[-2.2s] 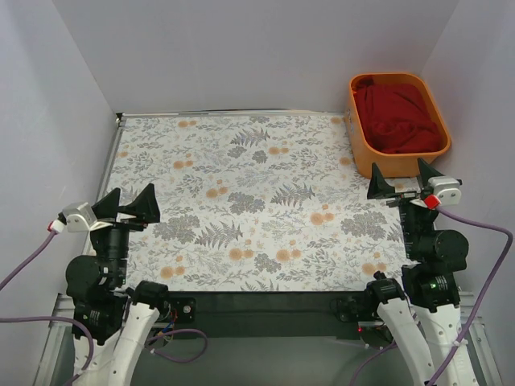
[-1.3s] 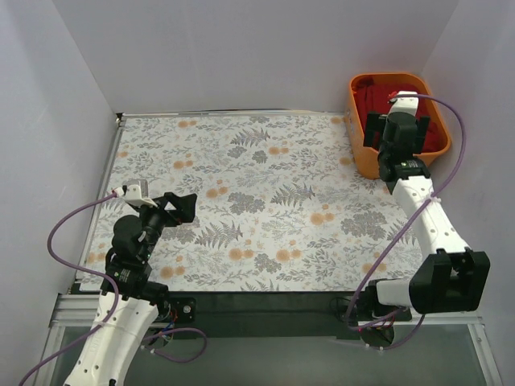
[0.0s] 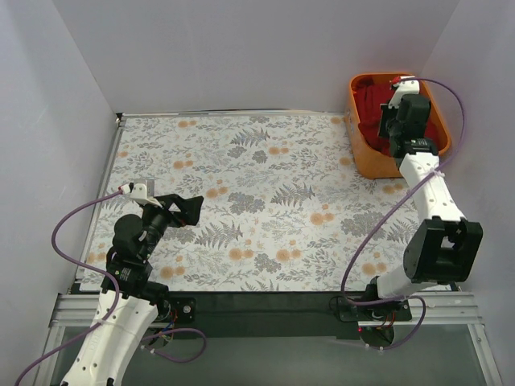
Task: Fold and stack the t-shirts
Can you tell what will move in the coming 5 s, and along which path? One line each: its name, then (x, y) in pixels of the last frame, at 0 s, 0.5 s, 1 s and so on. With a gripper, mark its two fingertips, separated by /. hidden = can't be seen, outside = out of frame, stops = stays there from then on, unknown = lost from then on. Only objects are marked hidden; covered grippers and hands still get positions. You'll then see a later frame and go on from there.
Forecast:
dark red t-shirt: (394, 116) (354, 119) (278, 168) (278, 170) (268, 177) (256, 187) (258, 197) stops
robot's left gripper: (176, 194)/(203, 196) (176, 194)/(202, 196) (177, 195)/(203, 196) (183, 200)/(209, 199) (183, 200)/(209, 199) (183, 200)/(209, 199) (186, 204)/(211, 202) (218, 209)/(239, 206) (243, 207)/(263, 199) (245, 203)/(256, 190) (246, 202)/(255, 191)
robot's right gripper: (383, 122)/(385, 122) (284, 132)/(286, 132) (207, 158)/(228, 147) (296, 175)/(315, 168) (298, 196)/(307, 193) (240, 211)/(241, 211) (277, 178)/(283, 178) (293, 196)/(306, 194) (310, 212)/(325, 209) (313, 216)/(328, 214) (315, 219)/(329, 216)

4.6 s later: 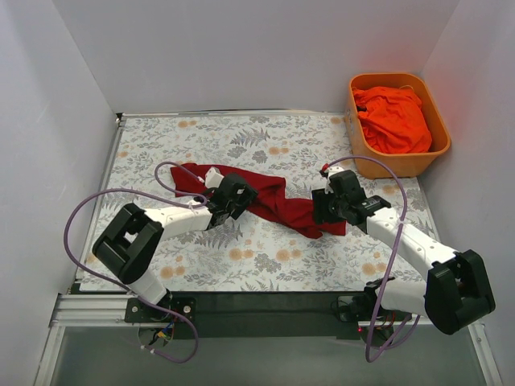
dark red t-shirt: (258, 197) (258, 197) (258, 197) (258, 199) (257, 199) (256, 199) (256, 199) (256, 200) (260, 175) (238, 138) (231, 156)
robot's left gripper: (245, 205)/(256, 191) (247, 202)/(255, 192) (251, 197)/(253, 194) (242, 185)/(244, 183) (201, 166)/(203, 165) (190, 176)/(192, 174) (189, 176)/(192, 175) (191, 177)/(193, 176) (189, 125)/(191, 124) (100, 55)/(104, 53) outside
robot's right gripper: (314, 218)/(329, 215) (315, 219)/(329, 216) (315, 219)/(330, 216) (316, 218)/(331, 215) (316, 222)/(330, 219) (338, 224)/(352, 225) (333, 230)/(347, 231) (336, 227)/(337, 227) (341, 141)/(342, 142) (387, 79)/(389, 79) (443, 79)/(447, 78)

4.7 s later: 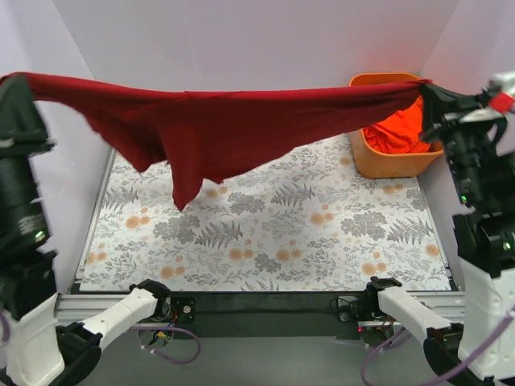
dark red t-shirt: (216, 125) (244, 183) (266, 226) (262, 212) (260, 206) (260, 209) (260, 213) (260, 218) stops
robot's left gripper: (16, 70)/(20, 68) (52, 40)/(56, 39) (178, 117)/(181, 116) (183, 112)/(186, 112) (179, 122)/(181, 121) (177, 130)/(179, 129) (178, 150)/(179, 149) (180, 173)/(181, 171) (184, 190)/(186, 188) (185, 187)/(186, 185) (186, 210)/(194, 199)
robot's right gripper: (425, 81)/(428, 81) (417, 73)/(420, 72) (341, 140)/(342, 139) (336, 135)/(337, 134) (335, 125)/(336, 124) (335, 126)/(336, 126) (337, 132)/(339, 131) (340, 144)/(341, 143) (340, 158)/(341, 158) (343, 157)/(344, 157) (336, 171)/(345, 170)

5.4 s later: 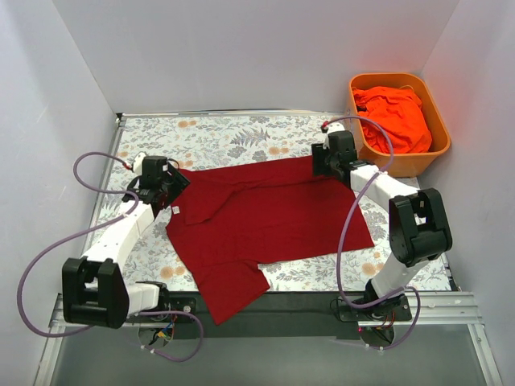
robot's left gripper: (173, 194)/(185, 181) (171, 189)/(183, 179) (179, 206)/(188, 197) (185, 216)/(195, 208) (194, 214)/(195, 212) (188, 207)/(193, 202) (184, 219)/(194, 211) (184, 220)/(194, 212) (190, 216)/(192, 214) (193, 208)/(194, 206) (195, 220)/(196, 219)
robot's right gripper: (315, 168)/(330, 166) (267, 179)/(276, 174) (235, 200)/(240, 191) (226, 207)/(231, 198) (226, 207)/(231, 197) (225, 207)/(231, 198) (226, 209)/(232, 200) (226, 208)/(231, 199) (226, 208)/(231, 199) (228, 208)/(234, 199) (231, 206)/(237, 198)

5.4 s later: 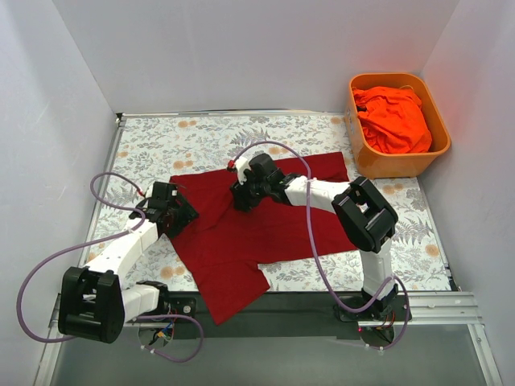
robot's left gripper: (182, 229)/(196, 216) (213, 208)/(230, 207) (220, 208)/(228, 209) (213, 195)/(217, 196) (205, 173)/(211, 174) (215, 188)/(229, 191) (209, 197)/(221, 200) (211, 202)/(220, 206) (218, 202)/(220, 203) (222, 200)/(224, 200) (222, 205)/(224, 204)
robot's right gripper: (235, 207)/(242, 198) (271, 190)/(285, 183) (285, 205)/(299, 198) (286, 204)/(301, 197) (287, 204)/(301, 198) (286, 208)/(300, 201) (281, 209)/(296, 202) (270, 207)/(286, 202) (254, 195)/(265, 195) (239, 197)/(246, 198) (232, 200)/(238, 202)

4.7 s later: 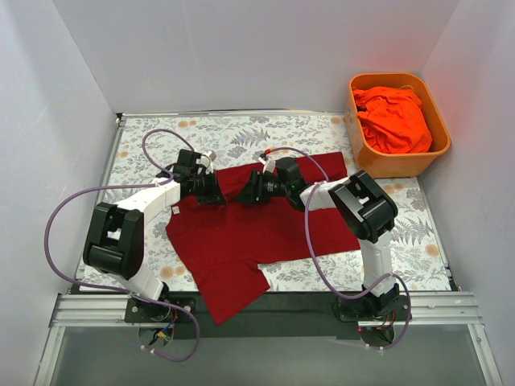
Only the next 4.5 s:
robot's left gripper: (224, 202)/(226, 202) (221, 211)/(222, 210) (221, 209)/(223, 208) (222, 209)/(223, 207) (222, 209)/(224, 208) (223, 209)/(225, 208) (221, 211)/(222, 209) (197, 209)/(213, 197) (207, 225)/(220, 216) (211, 228)/(220, 222)
robot's right gripper: (234, 199)/(241, 200) (230, 199)/(236, 200) (228, 201)/(233, 203) (226, 199)/(229, 200) (227, 200)/(232, 201) (224, 201)/(229, 202) (226, 203)/(226, 203) (236, 201)/(237, 201) (249, 205)/(251, 205) (251, 207)/(252, 207)

